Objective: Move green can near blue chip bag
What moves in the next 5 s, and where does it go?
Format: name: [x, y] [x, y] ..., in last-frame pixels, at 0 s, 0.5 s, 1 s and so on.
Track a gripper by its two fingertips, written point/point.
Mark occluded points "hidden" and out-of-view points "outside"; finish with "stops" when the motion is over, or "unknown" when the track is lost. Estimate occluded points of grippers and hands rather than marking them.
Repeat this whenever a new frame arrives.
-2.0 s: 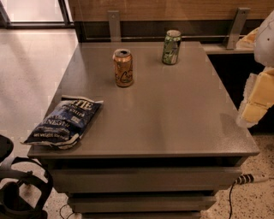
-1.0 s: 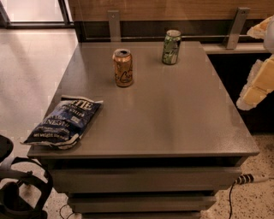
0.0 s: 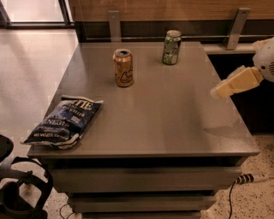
robot gripper: [213, 93]/[253, 45] [211, 77]/[259, 36] [211, 62]/[262, 27] [205, 61]/[255, 27] [191, 57]/[234, 27] [181, 57]/[221, 30] [174, 56]/[211, 32] [170, 55]/[205, 33] [166, 54]/[200, 34] [163, 53]/[195, 34] [159, 51]/[191, 34]

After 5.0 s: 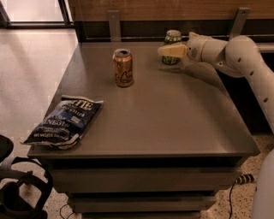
green can: [172, 47] [172, 47] [171, 47] [171, 47] [169, 47] [169, 47] [172, 44] [176, 39] [176, 41] [176, 45] [171, 54]
robot gripper: [159, 51]/[191, 34] [157, 51]/[185, 36] [159, 48]/[176, 38] [160, 46]/[170, 39] [159, 46]/[168, 40] [159, 46]/[168, 39] [161, 43]/[170, 35] [164, 39]/[174, 30] [163, 41]/[174, 31] [162, 45]/[173, 35] [156, 55]/[168, 43]

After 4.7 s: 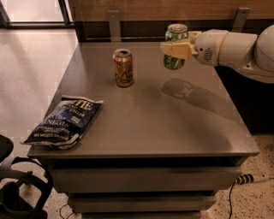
green can: [176, 47] [168, 58] [151, 72] [147, 72] [141, 76] [134, 81] [126, 88] [119, 94] [112, 101] [112, 107] [112, 108]
robot gripper: [161, 47]/[173, 36] [153, 59]/[165, 47] [136, 74]/[147, 59] [133, 75]/[144, 60] [126, 79]/[137, 64] [118, 85]/[130, 69] [110, 92]/[122, 75] [103, 98]/[114, 81] [96, 105]/[108, 87] [96, 111]/[108, 93] [96, 113]/[108, 95]

